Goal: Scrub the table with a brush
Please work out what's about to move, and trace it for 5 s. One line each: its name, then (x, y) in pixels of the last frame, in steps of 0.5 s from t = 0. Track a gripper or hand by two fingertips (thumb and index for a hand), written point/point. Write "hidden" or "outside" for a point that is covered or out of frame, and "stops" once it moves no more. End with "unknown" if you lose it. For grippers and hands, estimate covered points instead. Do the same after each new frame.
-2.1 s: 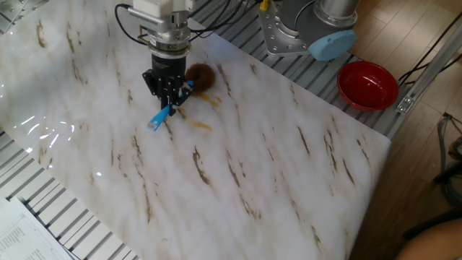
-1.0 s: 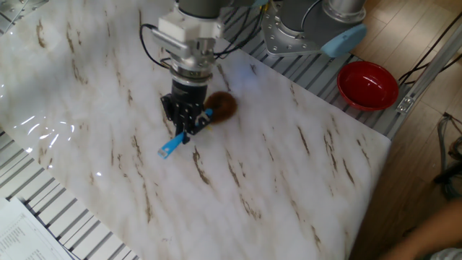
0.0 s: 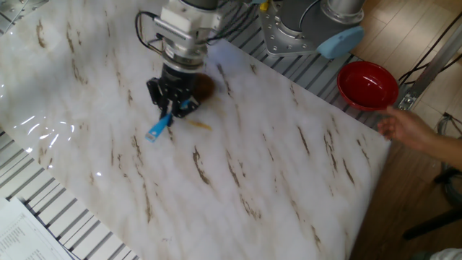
blue-handled scrub brush: (183, 106) (169, 102) (169, 106) (174, 111) (171, 113) (164, 113) (161, 113) (162, 113) (165, 112) (172, 114) (174, 114)
red bowl: (367, 86) (367, 86) (337, 88) (289, 91) (259, 88) (241, 82) (232, 79) (232, 79) (240, 79) (237, 83) (245, 84)
human hand: (388, 109)/(378, 123) (385, 99)/(374, 115) (357, 97)/(351, 111) (311, 94)/(310, 108) (282, 88)/(283, 102) (262, 80)/(266, 93) (253, 77)/(257, 89) (253, 77)/(258, 89) (262, 76)/(266, 88) (258, 80)/(262, 93) (266, 82)/(271, 94)
gripper: (167, 123)/(167, 123) (154, 118)/(154, 118) (158, 123)/(158, 123) (162, 132)/(161, 131) (154, 133)/(154, 133) (147, 131)/(146, 131) (146, 132)/(146, 131) (147, 132)/(147, 131) (151, 133)/(151, 133) (157, 134)/(157, 134) (159, 135)/(158, 134)

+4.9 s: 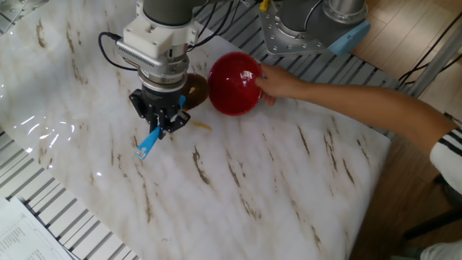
blue-handled scrub brush: (174, 114) (177, 114) (181, 113) (191, 114) (200, 121) (201, 124) (191, 117) (180, 110) (172, 106) (173, 109) (182, 119)
red bowl: (235, 84) (288, 86) (349, 87) (360, 89) stops
human hand: (256, 82)/(261, 93) (311, 85)/(314, 100) (373, 92)/(374, 108) (383, 97)/(379, 113) (388, 93)/(378, 116) (361, 156)/(358, 171) (347, 171)/(346, 184) stops
gripper: (158, 134)/(158, 134) (159, 135)/(159, 135) (164, 132)/(164, 132) (175, 131)/(174, 130) (185, 137)/(185, 136) (188, 141)/(187, 141) (179, 137)/(178, 137) (168, 129)/(168, 128) (157, 122)/(157, 122) (160, 125)/(159, 125) (170, 133)/(170, 133)

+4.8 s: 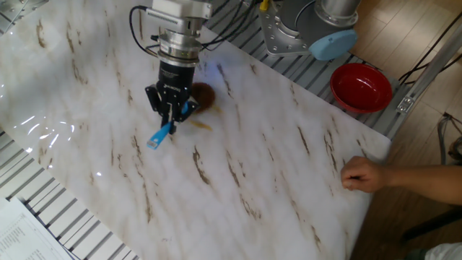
blue-handled scrub brush: (183, 114) (182, 127) (181, 140) (178, 142) (174, 145) (176, 143) (189, 140) (195, 148) (183, 155) (168, 142) (166, 126)
gripper: (168, 131)/(168, 130) (173, 140)/(172, 140) (166, 155)/(165, 154) (159, 171)/(158, 171) (154, 171)/(154, 171) (157, 159)/(157, 158) (173, 156)/(172, 156) (178, 164)/(177, 164) (165, 172)/(164, 171) (151, 158)/(150, 158) (148, 140)/(148, 140)

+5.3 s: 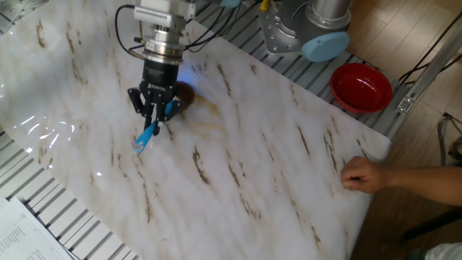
blue-handled scrub brush: (166, 116) (175, 117) (183, 119) (187, 125) (188, 135) (188, 145) (181, 140) (176, 131) (191, 114) (204, 109) (210, 109)
gripper: (152, 133)/(152, 133) (162, 130)/(161, 130) (168, 132)/(168, 132) (170, 143)/(169, 143) (173, 160)/(173, 159) (169, 164)/(169, 164) (158, 162)/(157, 162) (159, 150)/(159, 150) (173, 135)/(172, 135) (192, 130)/(177, 120) (191, 123)/(175, 112)

